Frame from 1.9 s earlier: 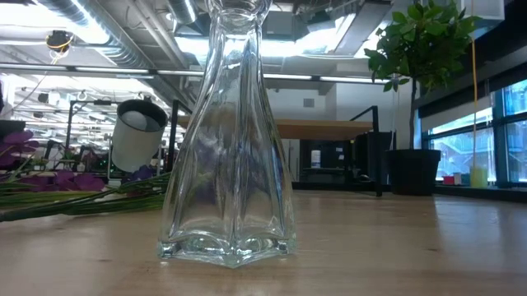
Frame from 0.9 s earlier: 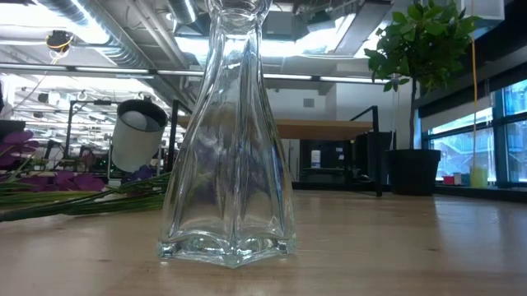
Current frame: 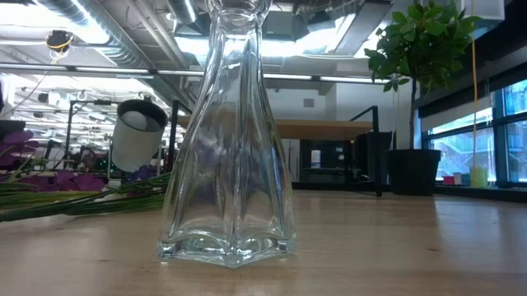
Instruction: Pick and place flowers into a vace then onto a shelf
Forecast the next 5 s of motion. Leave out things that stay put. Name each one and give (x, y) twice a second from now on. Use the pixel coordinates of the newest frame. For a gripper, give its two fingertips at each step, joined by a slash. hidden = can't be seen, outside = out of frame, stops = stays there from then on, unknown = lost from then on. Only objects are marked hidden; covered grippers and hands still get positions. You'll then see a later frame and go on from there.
clear faceted glass vase: hidden hidden hidden hidden hidden hidden hidden (479, 12) (365, 10) (317, 26) (314, 76)
white flower bunch: hidden hidden hidden hidden hidden hidden hidden hidden hidden (317, 4) (314, 25)
robot's right gripper: outside outside outside outside outside outside outside outside outside (310, 9)/(315, 13) (306, 66)/(311, 67)

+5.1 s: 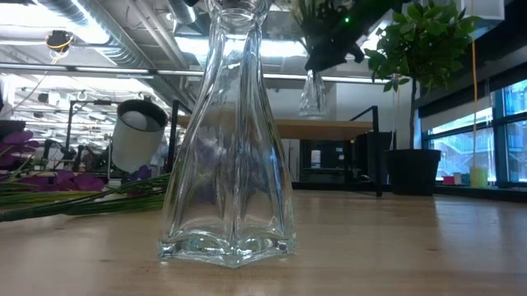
white flower bunch: (313, 30) (312, 39) stops
robot's left gripper: outside outside outside outside outside outside (212, 25)/(213, 13) (168, 84)/(171, 73) (109, 168)/(116, 164) (92, 198)/(99, 200) (72, 199)/(76, 200)
robot's right gripper: (307, 71)/(312, 73) (309, 82)/(314, 83) (305, 81)/(318, 85) (300, 73)/(317, 82) (317, 71)/(334, 81) outside/(340, 30) outside/(347, 32) (401, 39)/(379, 81) (397, 44)/(376, 82) stops

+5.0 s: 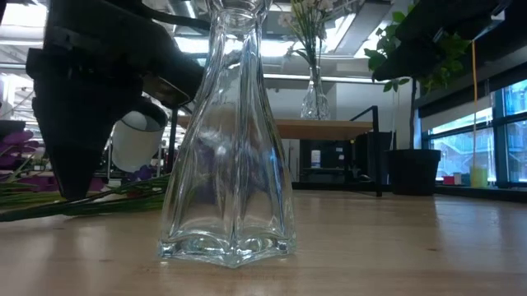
violet flower bunch: (128, 195) (128, 195) (128, 195) (128, 195) (128, 195) (143, 192) (187, 94) hidden hidden hidden (239, 29)
magenta flower bunch: (35, 177) (35, 177) (35, 177) (35, 177) (35, 177) (47, 180) (55, 182) stops
robot's left gripper: (72, 199)/(76, 200) (72, 198)/(77, 199) (48, 195)/(56, 199) (93, 198)/(109, 199) (79, 221)/(93, 223) (87, 222)/(87, 222) (159, 119)/(159, 119) outside outside outside outside
robot's right gripper: (397, 44)/(376, 83) (397, 44)/(376, 83) (388, 55)/(372, 89) stops

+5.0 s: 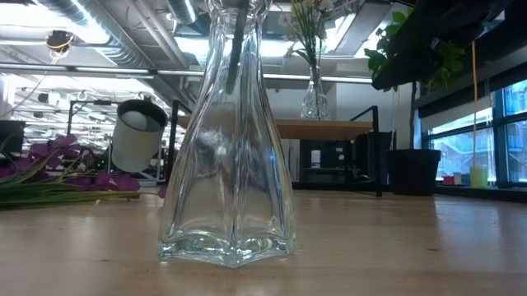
violet flower bunch: (239, 29) (229, 32) (224, 45) (223, 48) stops
robot's right gripper: (390, 57)/(375, 92) (390, 57)/(376, 92) (389, 56)/(376, 93) (389, 56)/(376, 93) (389, 56)/(376, 93) (390, 56)/(376, 93) (388, 57)/(377, 94) (377, 58)/(376, 96) (380, 57)/(377, 96) (391, 57)/(378, 95) (393, 57)/(379, 95)

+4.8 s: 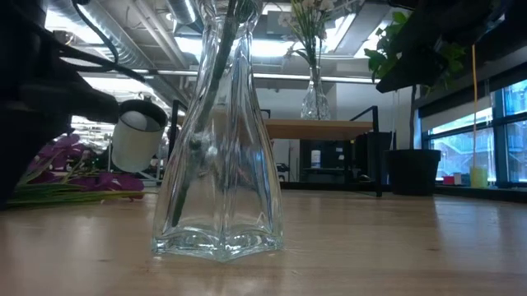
magenta flower bunch: (58, 182) (62, 172) (66, 163) (87, 8) hidden hidden hidden hidden hidden hidden hidden
robot's left gripper: outside outside (12, 193)/(13, 193) outside outside outside outside outside outside outside outside
robot's right gripper: (393, 57)/(379, 95) (393, 58)/(379, 95) (393, 58)/(378, 95) (394, 57)/(379, 94) (389, 47)/(375, 89) (386, 42)/(374, 87) (385, 42)/(375, 87) (384, 42)/(374, 87) (377, 36)/(369, 82) (373, 38)/(368, 83) (371, 37)/(369, 84)

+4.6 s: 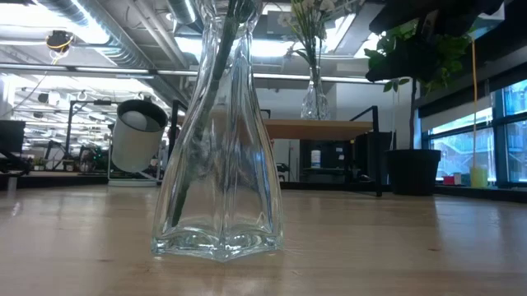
magenta flower bunch: hidden hidden hidden hidden hidden (217, 31) (221, 40) (226, 49) stops
robot's left gripper: outside outside outside outside outside outside outside outside outside (178, 41)/(154, 4) (180, 91)/(163, 61)
robot's right gripper: (372, 37)/(368, 83) (371, 37)/(369, 84) (368, 38)/(368, 84) (367, 38)/(368, 85) (368, 38)/(369, 85) (369, 39)/(369, 86) (369, 39)/(369, 85) (369, 39)/(369, 86) (369, 39)/(370, 86) (370, 40)/(370, 87) (377, 47)/(376, 92)

